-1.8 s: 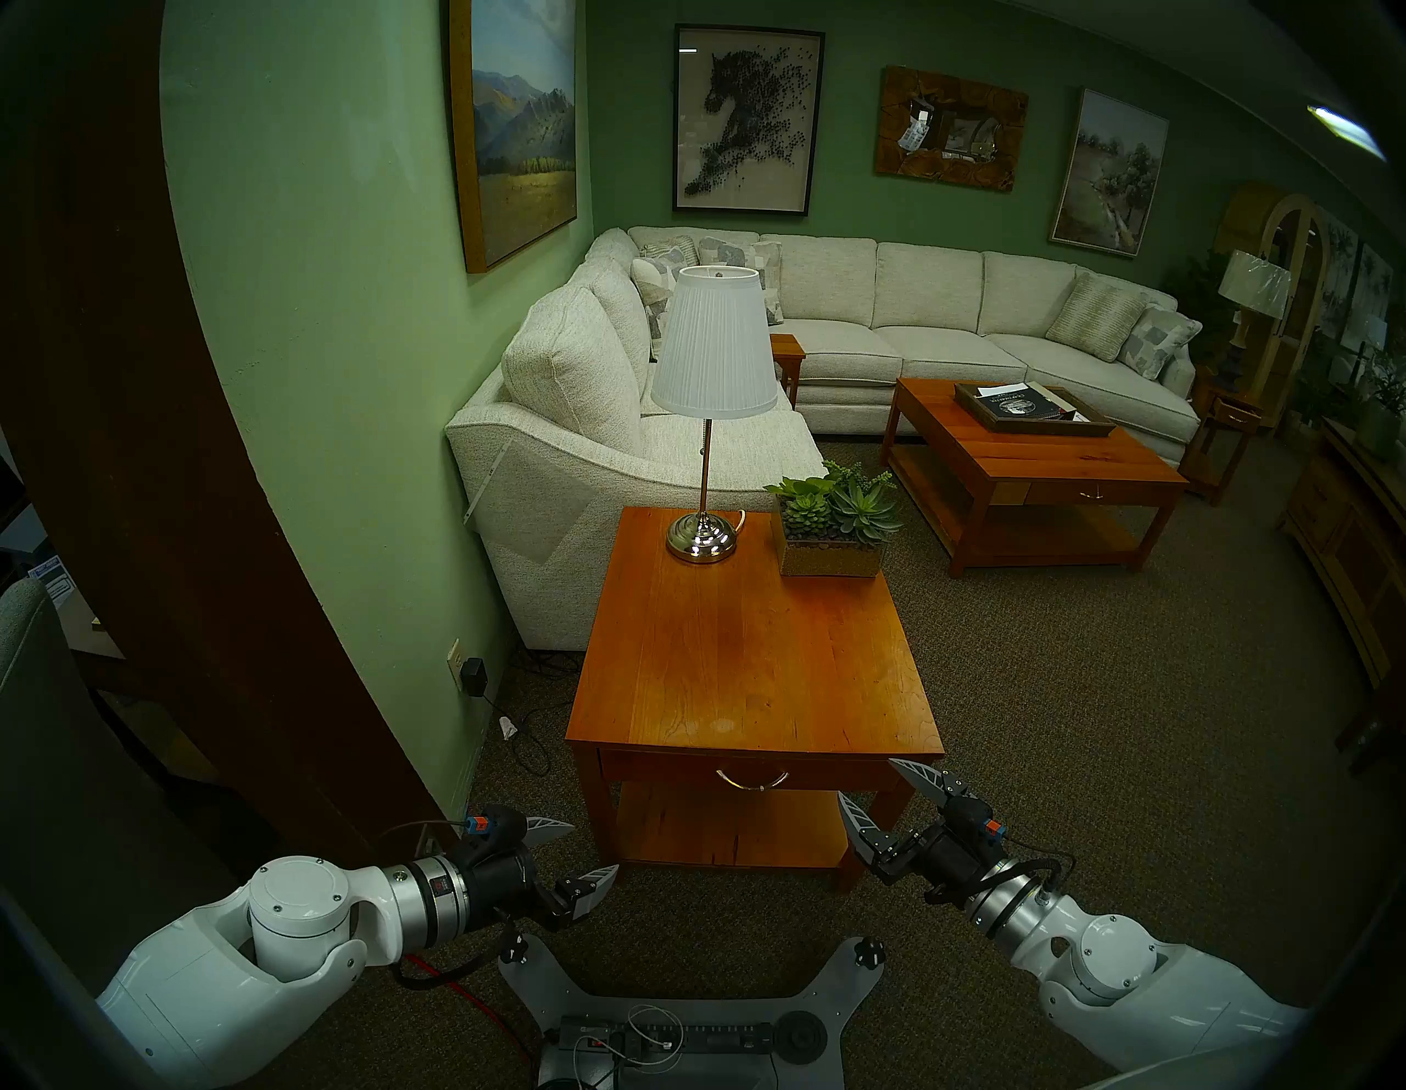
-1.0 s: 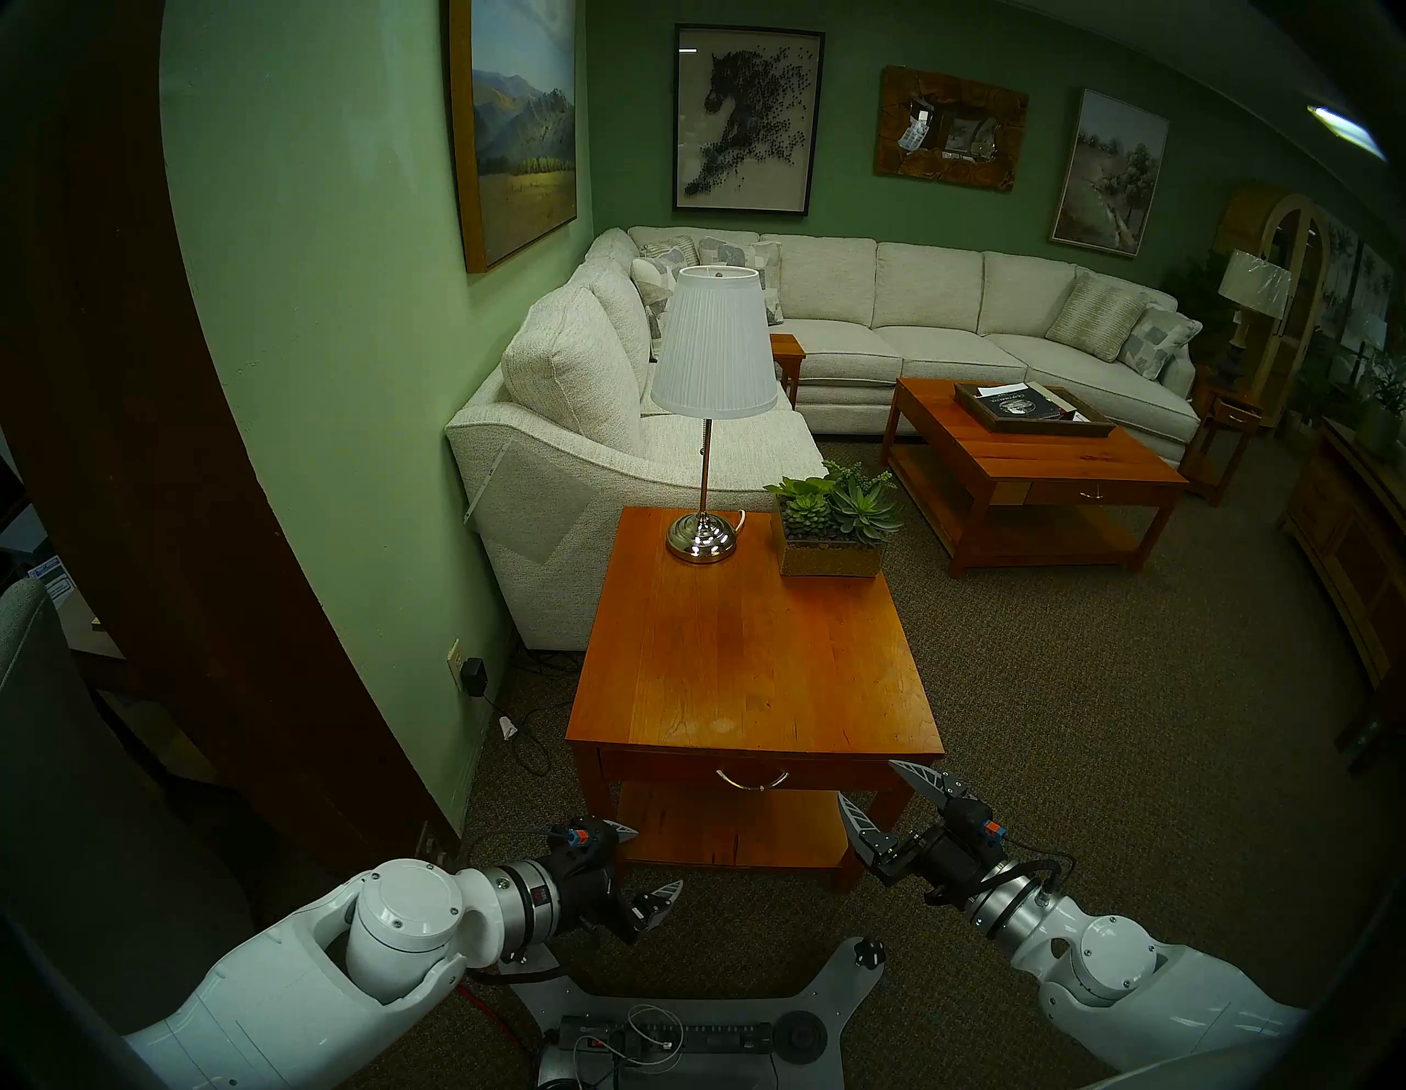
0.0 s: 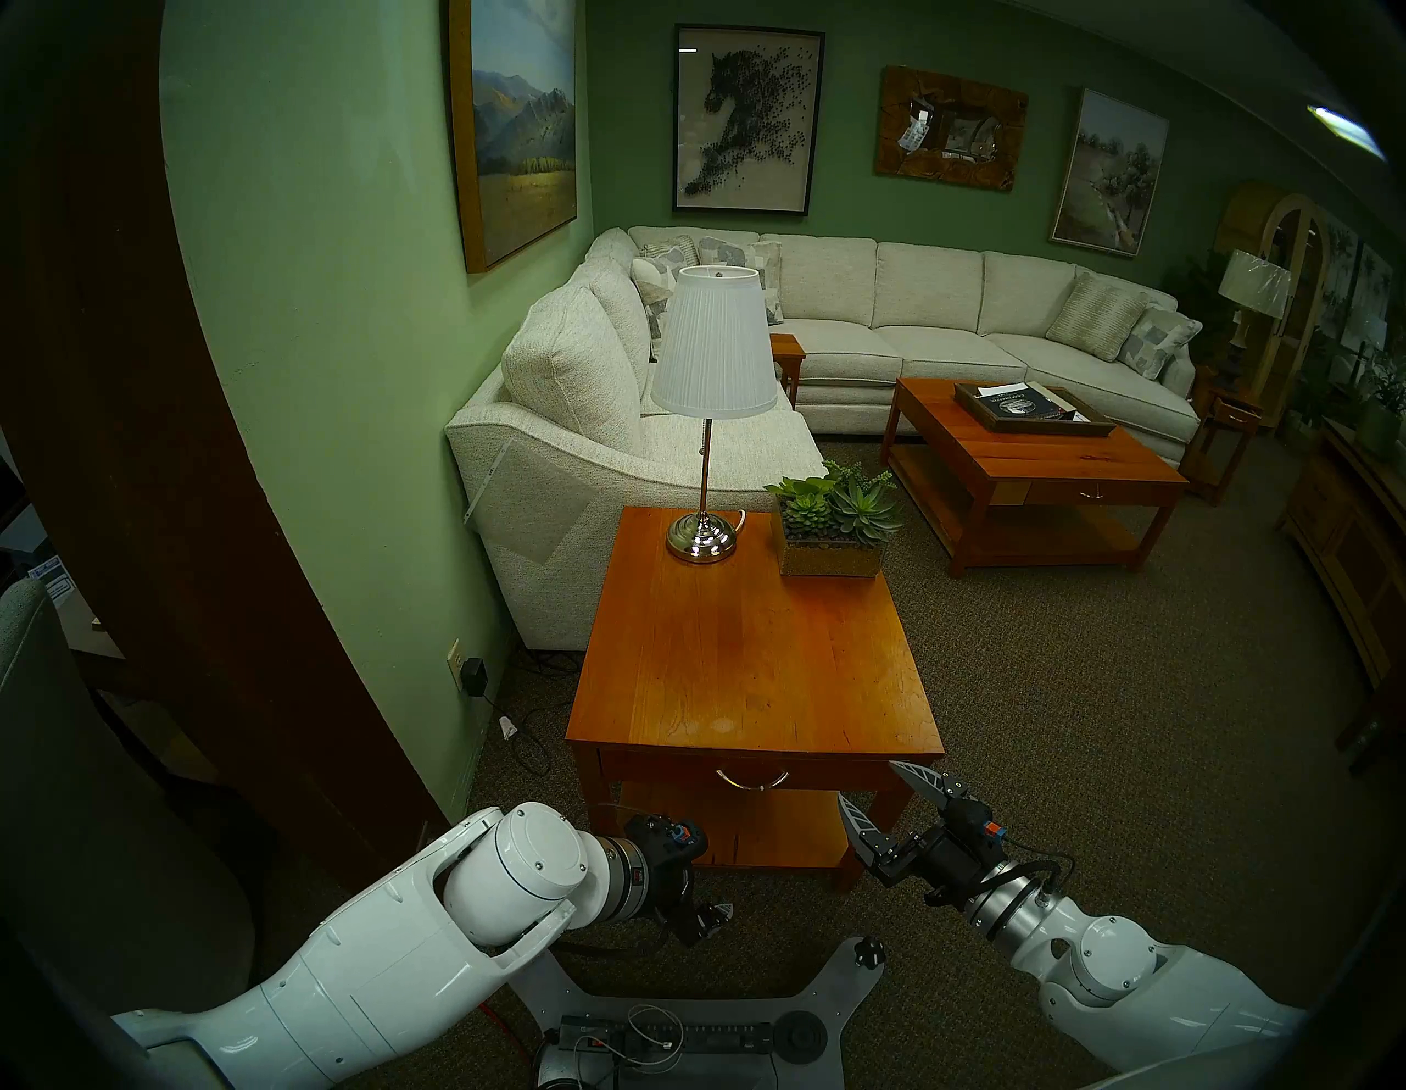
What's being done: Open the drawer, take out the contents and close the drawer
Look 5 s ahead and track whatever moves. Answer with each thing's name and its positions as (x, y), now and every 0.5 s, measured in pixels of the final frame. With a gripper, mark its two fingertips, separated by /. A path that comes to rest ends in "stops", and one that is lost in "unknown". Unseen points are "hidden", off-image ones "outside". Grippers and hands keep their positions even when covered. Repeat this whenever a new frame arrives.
robot's left gripper: (672, 836)/(703, 895) (694, 811)/(723, 869) (702, 791)/(731, 845) (715, 770)/(744, 821) (730, 762)/(757, 814) (734, 759)/(761, 811) (732, 756)/(760, 807) (741, 779)/(767, 832) (735, 780)/(759, 833) (744, 769)/(767, 822) (730, 773)/(753, 824)

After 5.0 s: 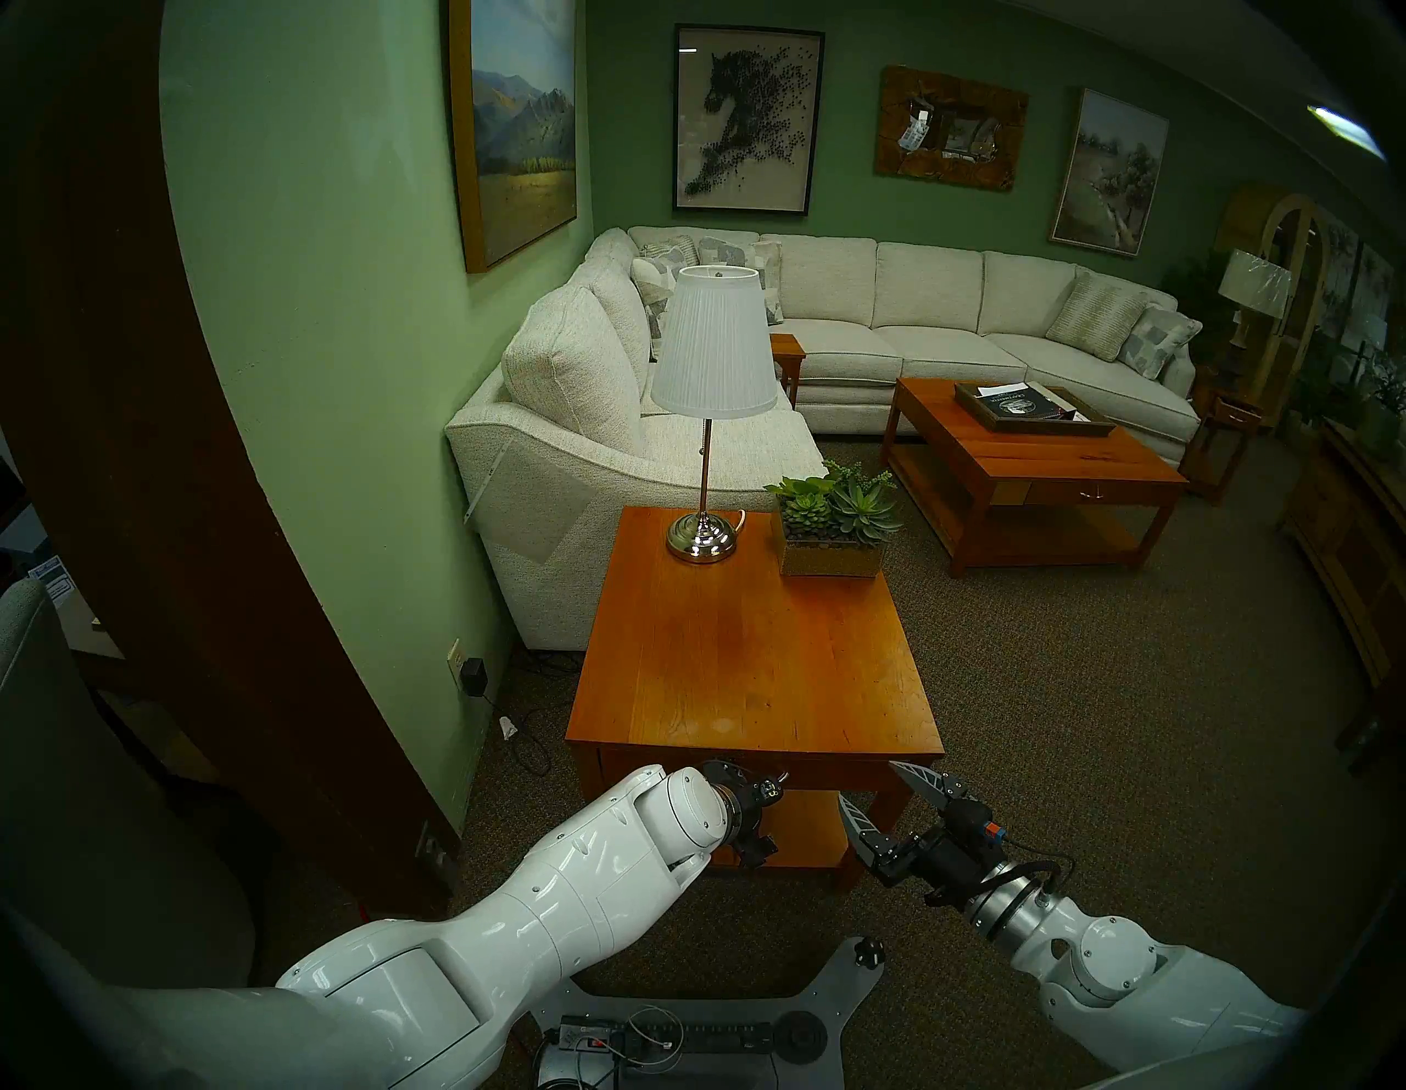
wooden drawer with metal handle: (751, 769) (751, 769) (751, 773) (752, 780) (753, 790) (753, 800) (755, 809) stops
robot's left gripper: (730, 773)/(753, 824) (732, 771)/(755, 821) (745, 782)/(763, 836) (739, 810)/(755, 867) (751, 845)/(763, 907) (749, 863)/(760, 929) (736, 881)/(747, 948) (742, 877)/(754, 946) (763, 850)/(781, 920) (732, 835)/(758, 896) (734, 786)/(769, 835)

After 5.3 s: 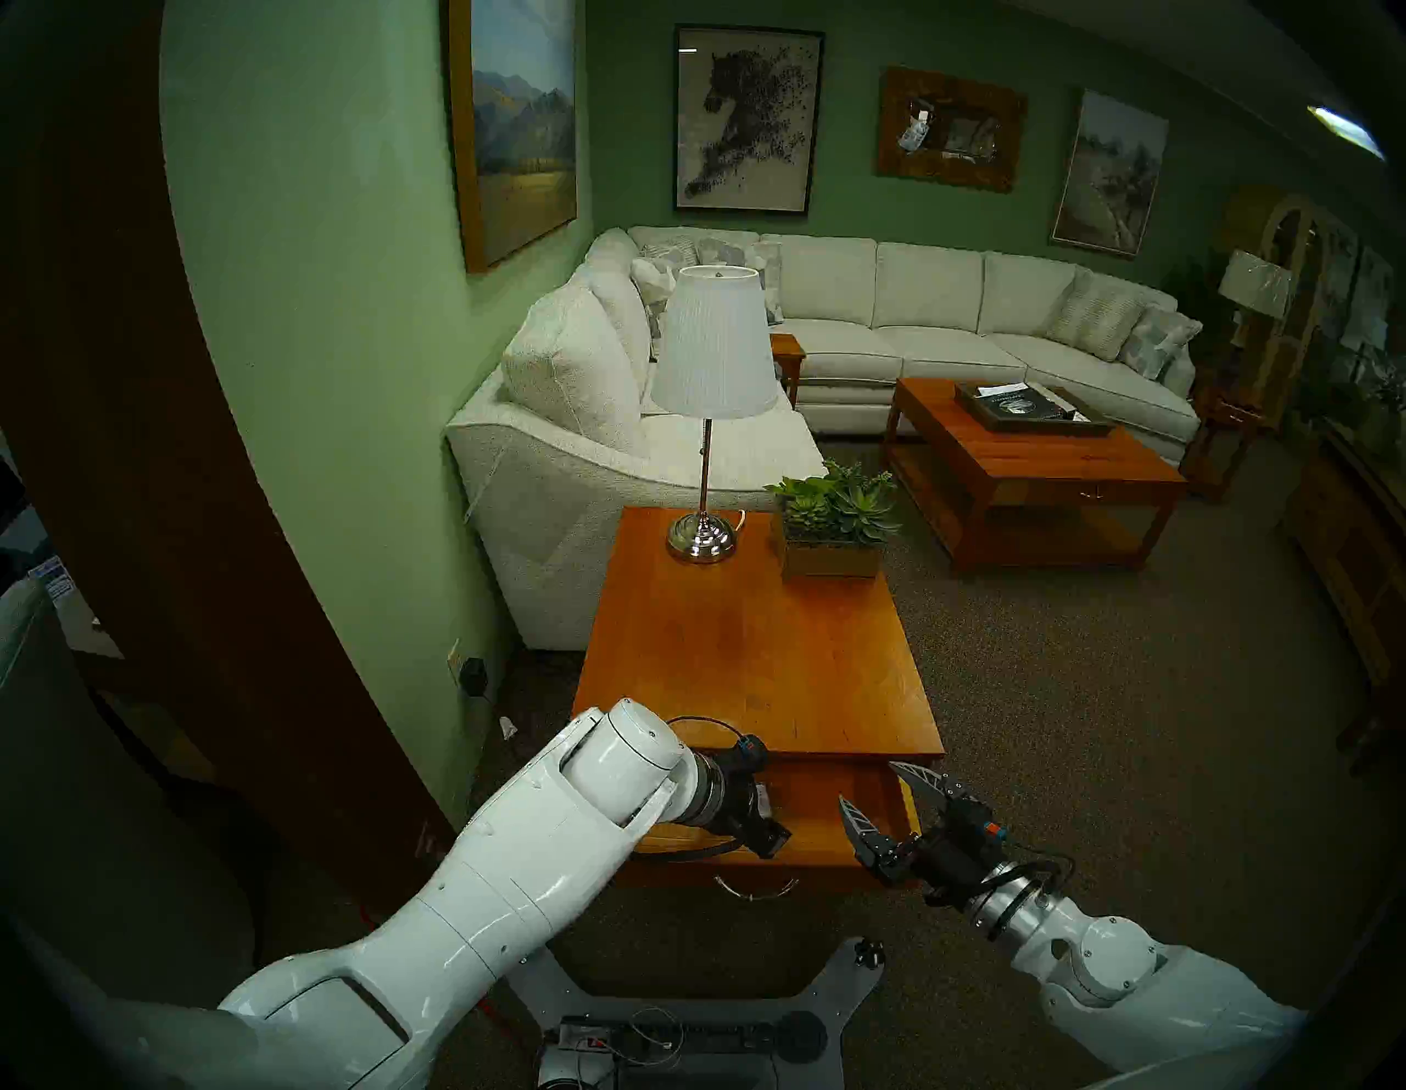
small white plastic-wrapped packet: hidden hidden hidden (738, 818) (739, 831) (740, 842) stops
robot's left gripper: (726, 774)/(764, 818) (733, 776)/(768, 824) (734, 789)/(767, 839) (731, 805)/(766, 850) (734, 837)/(767, 889) (728, 823)/(763, 872) (721, 814)/(757, 859) (702, 786)/(738, 827) (694, 788)/(728, 830) (700, 796)/(732, 839) (715, 800)/(732, 824)

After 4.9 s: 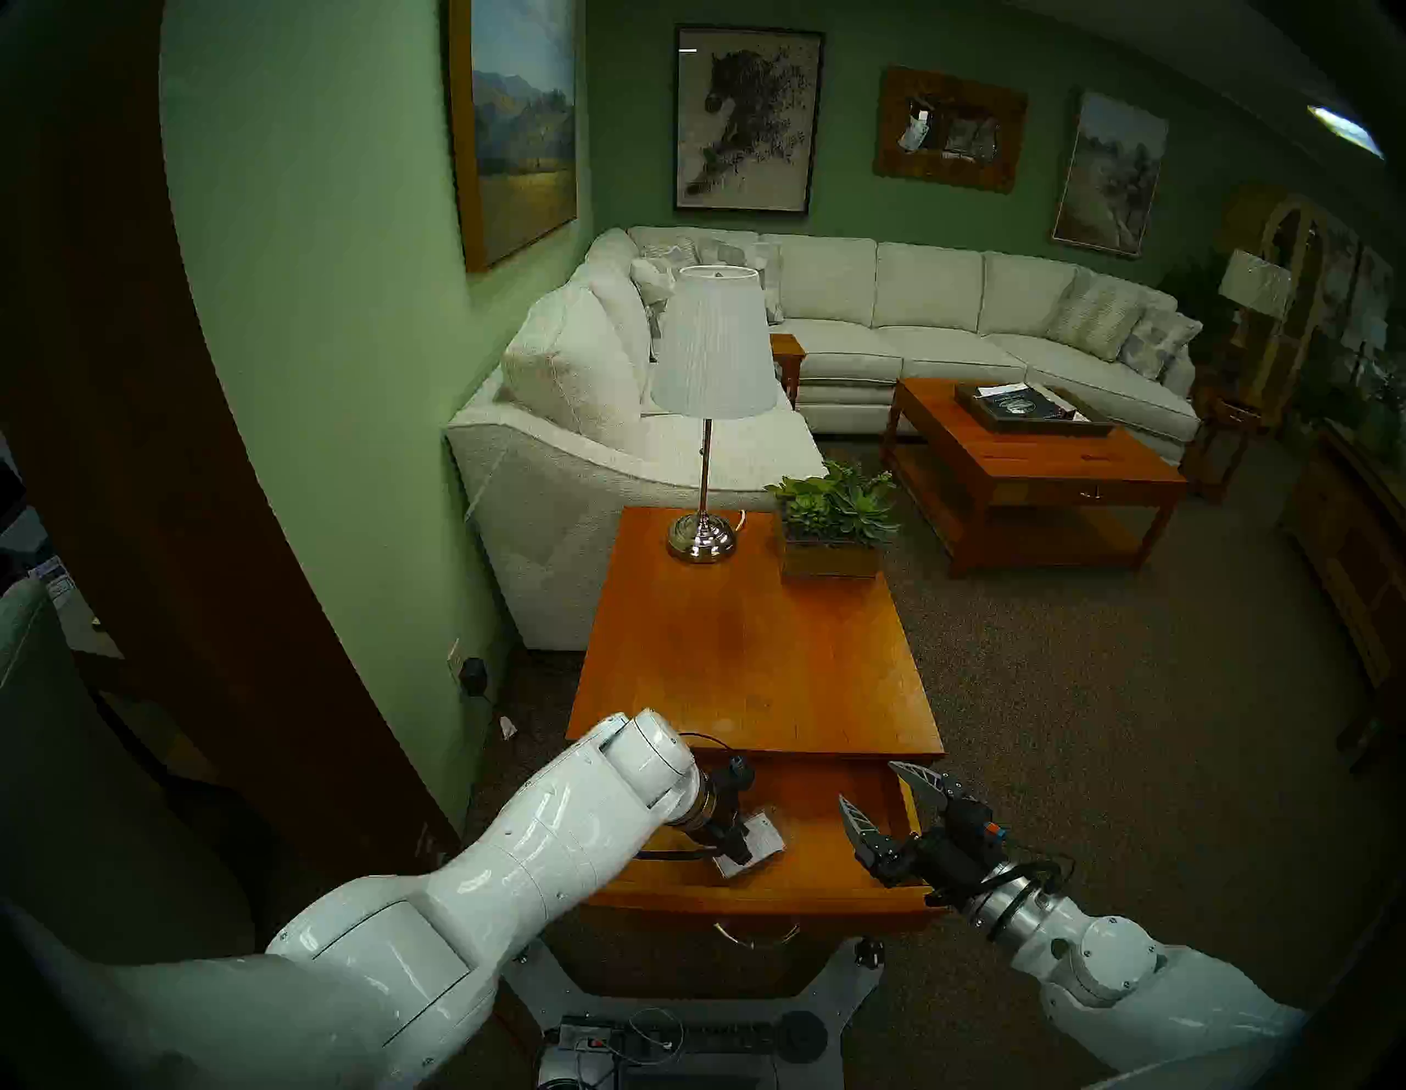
small white plastic-wrapped packet: (749, 844) (756, 843) (767, 840) (773, 822) (780, 778) (764, 723) (750, 704) stops
robot's left gripper: (708, 792)/(739, 835) (722, 812)/(723, 813) (734, 802)/(735, 804) (740, 786)/(741, 787) (739, 739)/(741, 741) (729, 690)/(731, 691) (713, 672)/(715, 672) (693, 652)/(729, 660) (713, 632)/(759, 651) (751, 672)/(793, 701) (767, 708)/(804, 745)

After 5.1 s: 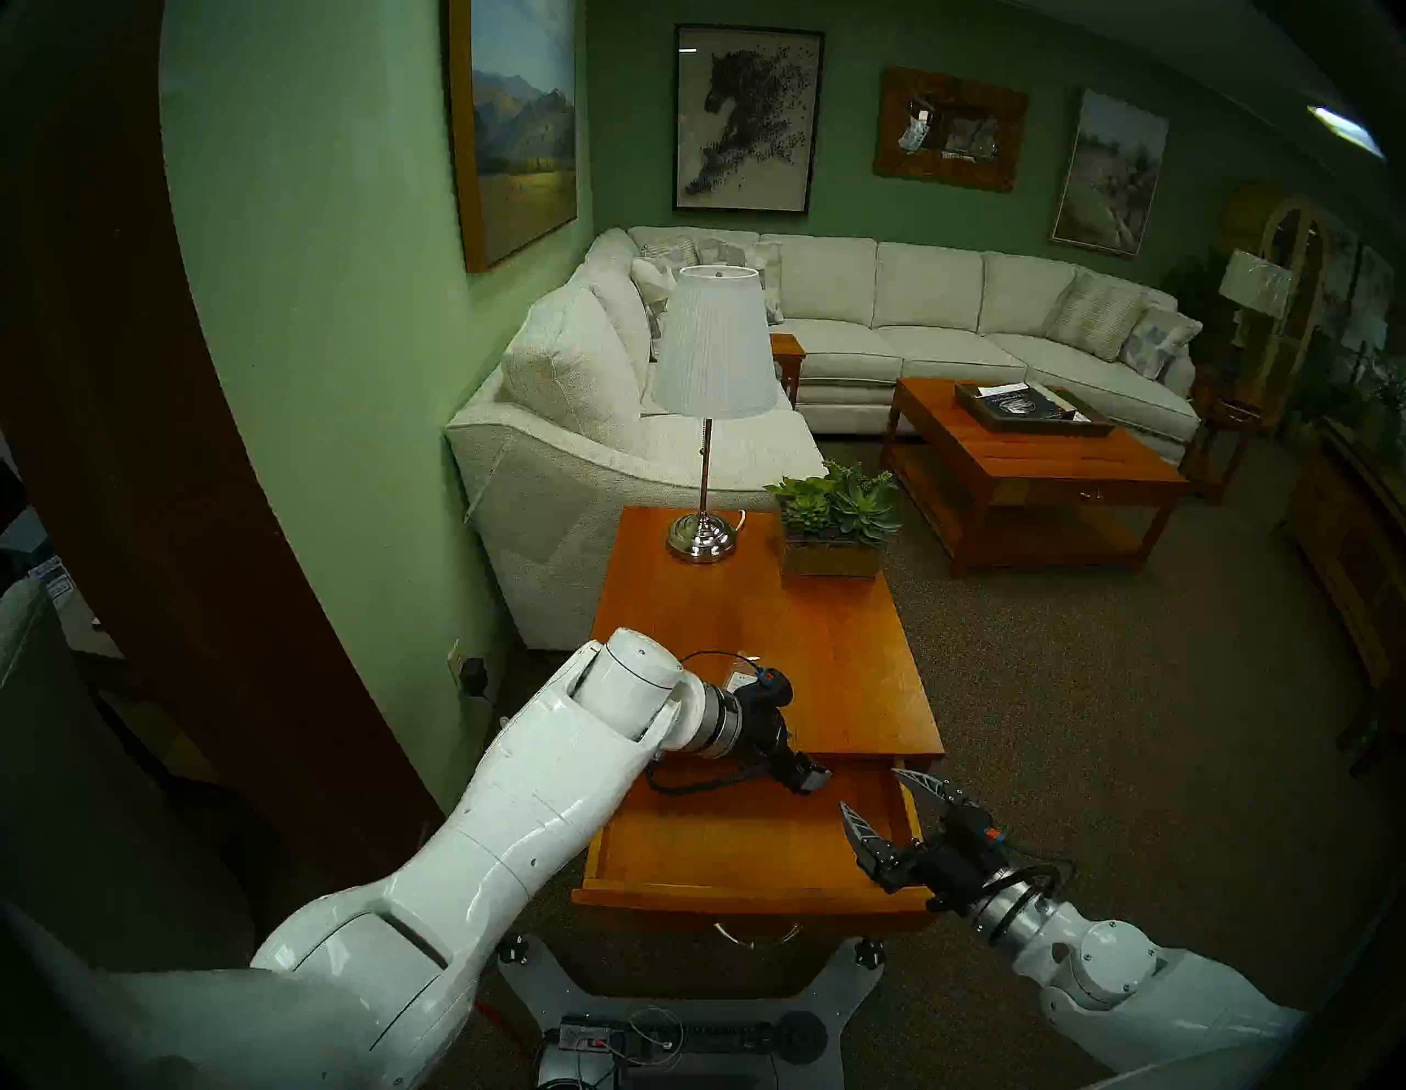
robot's left gripper: (767, 722)/(803, 761) (745, 774)/(774, 821) (688, 800)/(708, 855) (637, 830)/(646, 894) (610, 812)/(630, 878) (584, 801)/(625, 855) (596, 803)/(639, 854) (592, 788)/(635, 839) stops
robot's right gripper: (908, 784)/(860, 817) (908, 786)/(861, 819) (908, 786)/(861, 819) (907, 785)/(860, 818) (907, 783)/(859, 817) (905, 781)/(858, 814) (905, 779)/(858, 812) (905, 780)/(858, 813) (930, 831)/(883, 865) (953, 916)/(907, 955) (1001, 941)/(953, 972)

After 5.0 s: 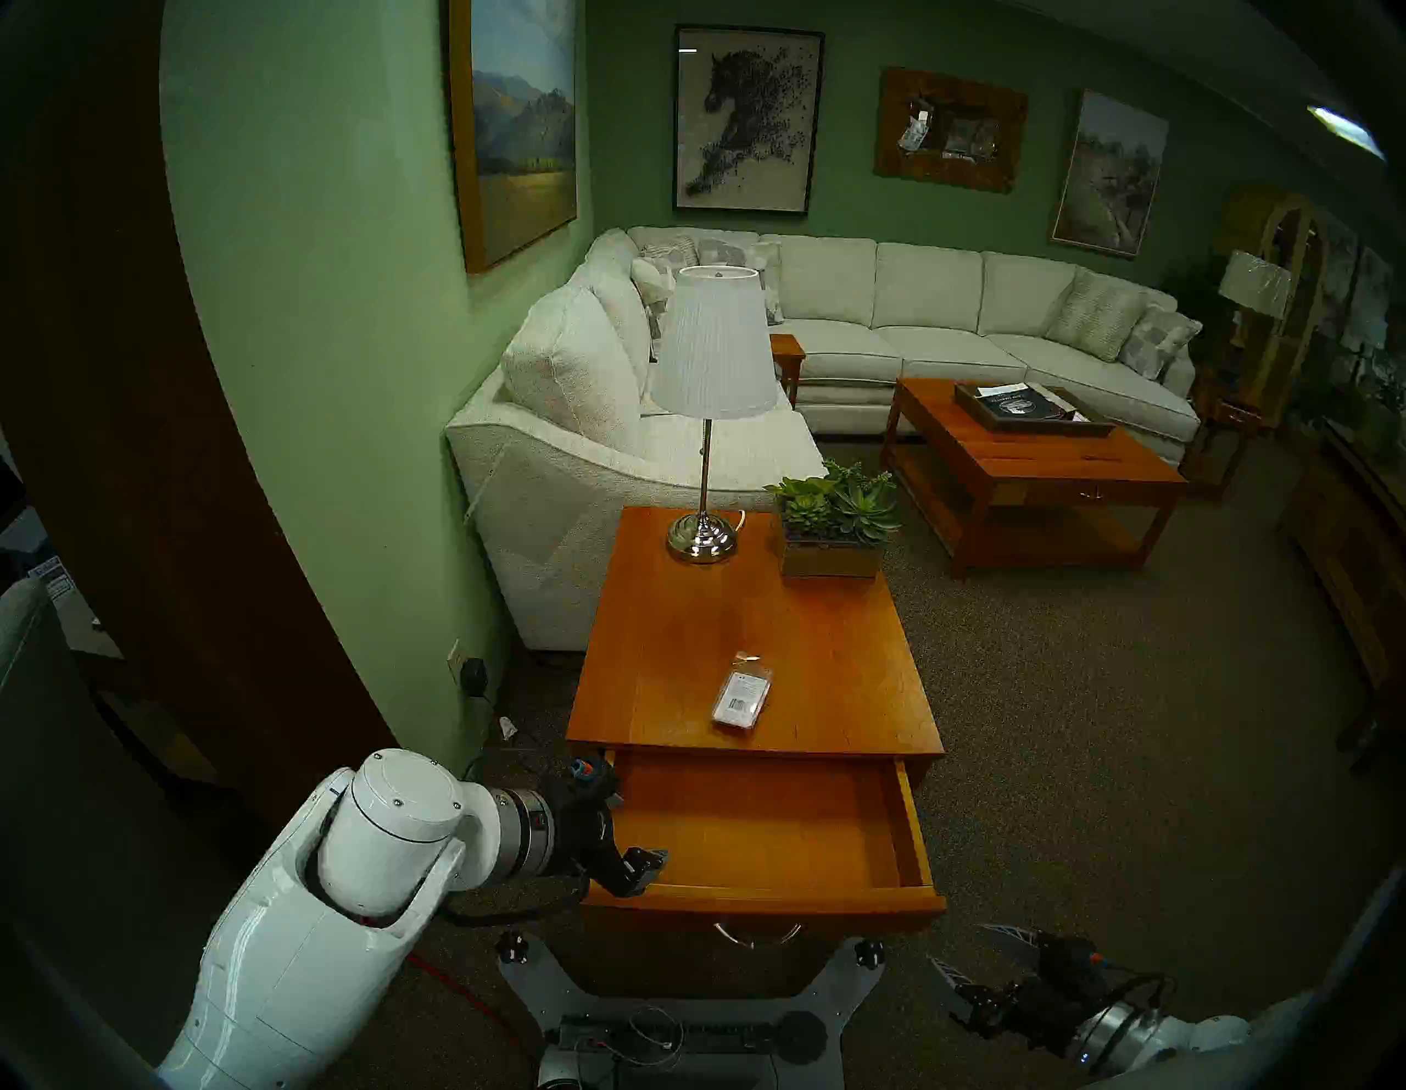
wooden drawer with metal handle: (758, 837) (758, 837) (758, 837) (758, 837) (757, 827) (756, 810) (755, 794) (753, 780) stops
robot's right gripper: (1001, 941)/(953, 972) (998, 979)/(953, 1007) (975, 961)/(929, 985) (957, 943)/(910, 960) (925, 911)/(878, 922) (912, 869)/(864, 877) (906, 819)/(859, 825) (905, 785)/(858, 789) (900, 765)/(855, 774) (896, 769)/(854, 790) (912, 781)/(871, 813)

